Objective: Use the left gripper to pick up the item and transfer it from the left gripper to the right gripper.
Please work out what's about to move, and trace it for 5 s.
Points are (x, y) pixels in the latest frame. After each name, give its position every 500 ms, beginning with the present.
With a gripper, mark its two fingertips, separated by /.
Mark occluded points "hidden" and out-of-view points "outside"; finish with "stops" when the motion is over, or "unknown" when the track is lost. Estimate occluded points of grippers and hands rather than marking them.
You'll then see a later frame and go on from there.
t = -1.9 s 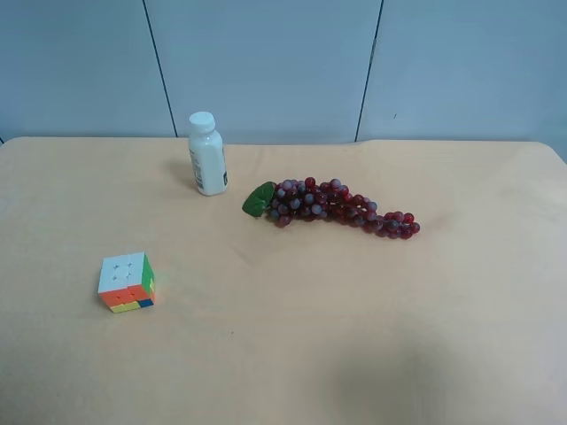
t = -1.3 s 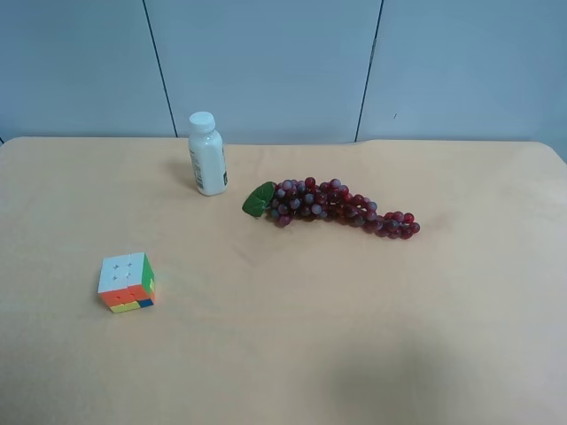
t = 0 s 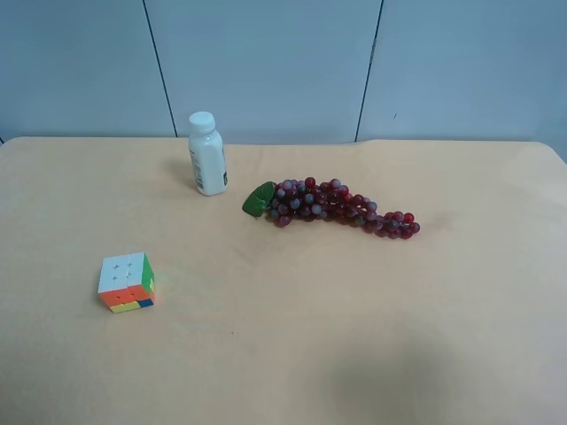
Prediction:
multicolored Rubik's cube: (127, 282) (127, 282) (127, 282) (127, 282) (127, 282) (127, 282) (127, 282) (127, 282) (123, 267) (118, 243) (113, 218)
left gripper: outside (55, 214)/(0, 230) (95, 225)/(15, 241) (137, 239)/(47, 257) (158, 256)/(75, 275) (165, 265)/(85, 283) (163, 271)/(88, 289) (157, 278)/(95, 293) (152, 266)/(93, 277) (146, 242)/(86, 249) (141, 219)/(79, 222)

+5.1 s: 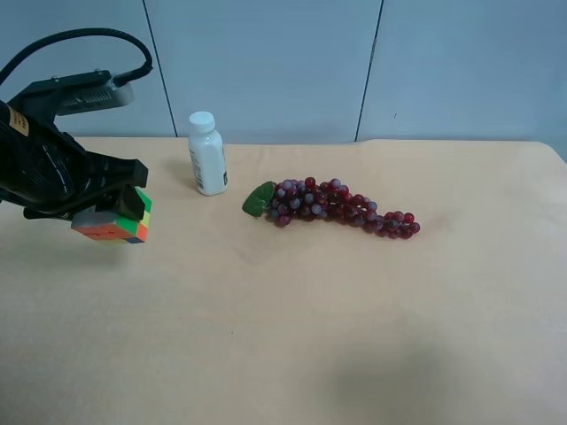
multicolored Rubik's cube: (112, 214) (166, 213) (220, 211) (229, 232) (256, 252) (269, 249) (290, 250) (293, 249) (300, 239) (309, 226) (311, 220)
left gripper: (140, 215)/(78, 218) (191, 218)/(143, 208) (241, 221)/(208, 197) (252, 248)/(224, 211) (277, 282)/(239, 221) (290, 282)/(251, 218) (311, 285)/(272, 219) (313, 284)/(274, 218) (321, 274)/(280, 208) (330, 262)/(287, 194) (334, 256)/(289, 188)
right gripper: outside outside outside outside outside outside outside outside (410, 211)/(436, 228) (364, 193)/(381, 220) (352, 198)/(367, 220)

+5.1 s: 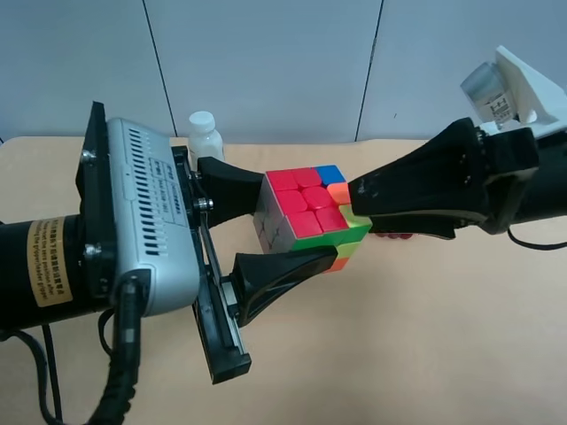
multicolored Rubik's cube: (312, 220) (315, 212) (316, 211) (320, 203) (324, 196) (329, 188) (330, 173) (330, 169) (333, 170) (335, 173) (335, 174)
left gripper: (335, 255)/(289, 187) (338, 248)/(291, 179) (339, 247)/(291, 178) (343, 242)/(295, 171) (347, 236)/(298, 163) (352, 230)/(301, 156) (357, 217)/(301, 141) (358, 213)/(300, 136) (359, 214)/(300, 136) (361, 219)/(302, 139) (361, 222)/(302, 141)
right gripper: (350, 198)/(365, 220) (343, 203)/(357, 223) (342, 190)/(354, 217) (332, 177)/(346, 214) (322, 164)/(337, 211) (312, 150)/(328, 208) (313, 132)/(327, 201) (313, 122)/(325, 200) (302, 120)/(318, 199) (300, 114)/(316, 198) (301, 126)/(315, 191)

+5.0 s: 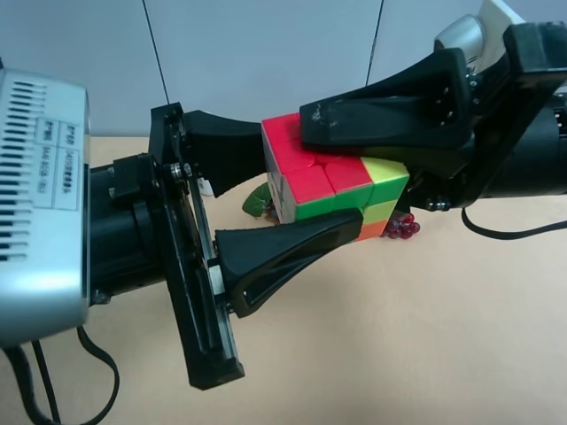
multicolored Rubik's cube: (335, 174) (336, 178) (331, 199) (331, 199) (331, 201) (330, 203) (324, 207) (315, 211) (307, 215) (307, 216) (308, 223)
left gripper: (361, 222)/(302, 141) (361, 226)/(303, 141) (376, 242)/(307, 115) (375, 240)/(305, 113) (344, 248)/(279, 120) (312, 256)/(252, 127) (265, 243)/(208, 126) (208, 219)/(154, 120) (148, 196)/(96, 112) (71, 182)/(6, 93) outside
right gripper: (301, 127)/(315, 190) (301, 130)/(315, 193) (299, 146)/(315, 204) (299, 146)/(315, 204) (299, 146)/(315, 204) (299, 146)/(315, 204) (299, 150)/(316, 206) (299, 155)/(317, 210) (299, 160)/(317, 213) (299, 161)/(317, 214) (299, 171)/(319, 218)

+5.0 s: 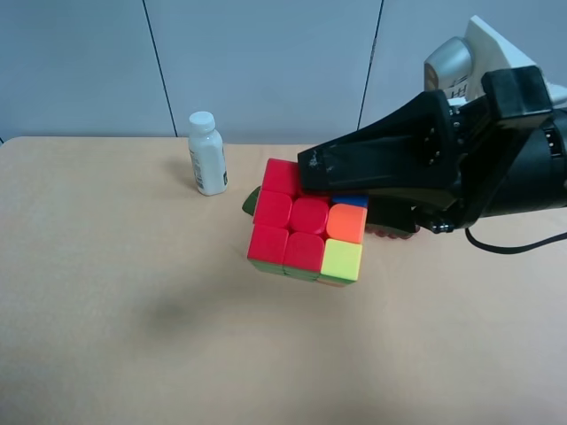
multicolored Rubik's cube: (308, 223) (308, 223) (308, 223) (307, 216) (307, 199) (307, 181) (342, 183) (396, 194) (451, 206) (467, 232) (453, 250)
right gripper: (299, 172)/(319, 218) (299, 171)/(319, 219) (299, 170)/(319, 219) (298, 164)/(320, 211) (296, 151)/(322, 192) (295, 138)/(324, 173) (325, 146)/(358, 171) (373, 168)/(411, 179) (421, 189)/(464, 186) (435, 220)/(482, 210) (424, 239)/(470, 229)

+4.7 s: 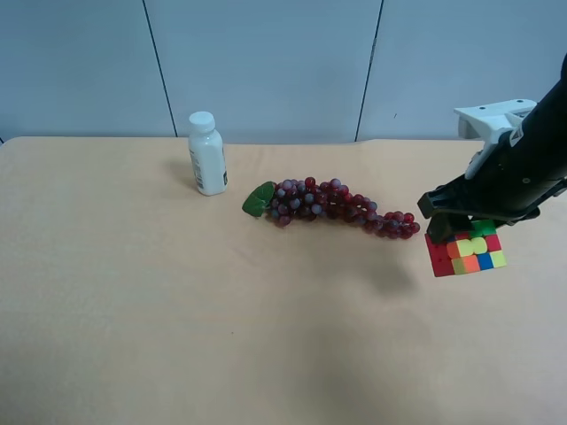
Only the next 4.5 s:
multicolored Rubik's cube: (464, 245) (447, 253) (431, 261) (420, 268) stops
right gripper: (432, 233)/(480, 222) (419, 242)/(464, 233) (405, 251)/(453, 242) (401, 252)/(467, 239) (443, 229)/(514, 218) (520, 227)/(565, 217) outside outside outside outside

